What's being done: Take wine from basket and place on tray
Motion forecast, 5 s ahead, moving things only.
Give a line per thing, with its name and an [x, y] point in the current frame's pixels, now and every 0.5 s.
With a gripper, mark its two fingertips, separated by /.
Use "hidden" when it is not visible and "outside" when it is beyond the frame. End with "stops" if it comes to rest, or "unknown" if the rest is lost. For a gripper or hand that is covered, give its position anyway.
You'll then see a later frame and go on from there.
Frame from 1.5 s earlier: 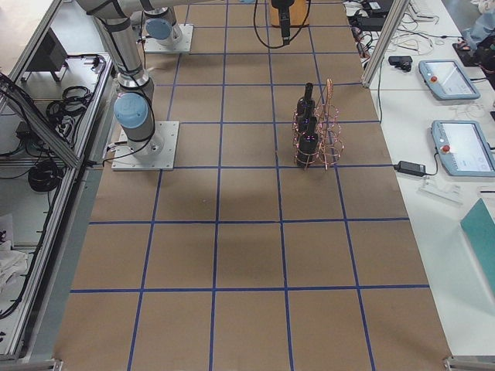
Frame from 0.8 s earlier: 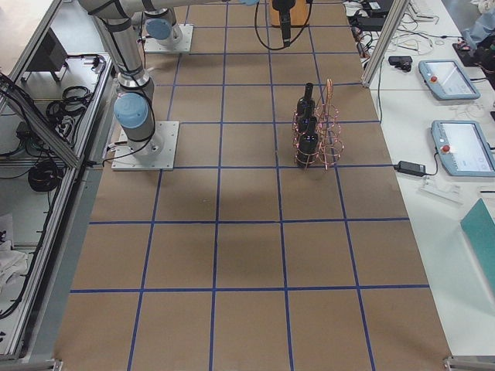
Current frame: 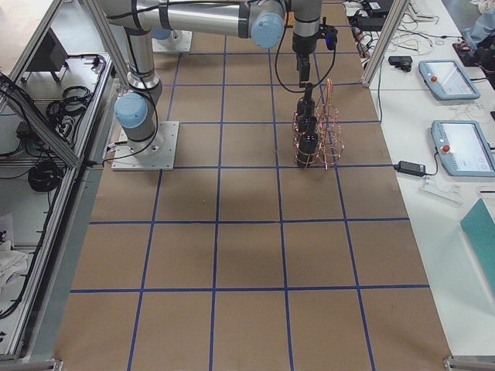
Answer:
dark wine bottle: [307, 128] [307, 128] [307, 128] [305, 124] [296, 108] [286, 92] [278, 76] [271, 62] [262, 53] stops
robot's right gripper: [300, 72]/[303, 87] [306, 94]/[309, 109] [306, 103]/[308, 113] [309, 102]/[310, 108] [311, 78]/[312, 84] [291, 61]/[291, 67] [281, 50]/[280, 55] [272, 36]/[270, 40] [262, 30]/[259, 33] stops

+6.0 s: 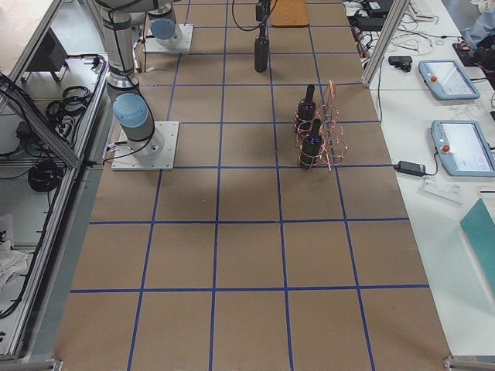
robot's left gripper: outside outside outside/[269, 6] [265, 17]/[266, 28] [264, 23]/[264, 33] [261, 25]/[262, 34] [261, 30]/[261, 34] [262, 28]/[262, 32] [276, 5]/[276, 9] outside outside
robot's right gripper: [268, 18]/[262, 30] [271, 27]/[269, 41] [261, 30]/[262, 45] [256, 31]/[257, 45] [259, 30]/[260, 45] [259, 30]/[260, 45] [261, 29]/[261, 44] [262, 29]/[262, 43] [262, 29]/[262, 43] [264, 33]/[264, 47] [272, 35]/[273, 50]

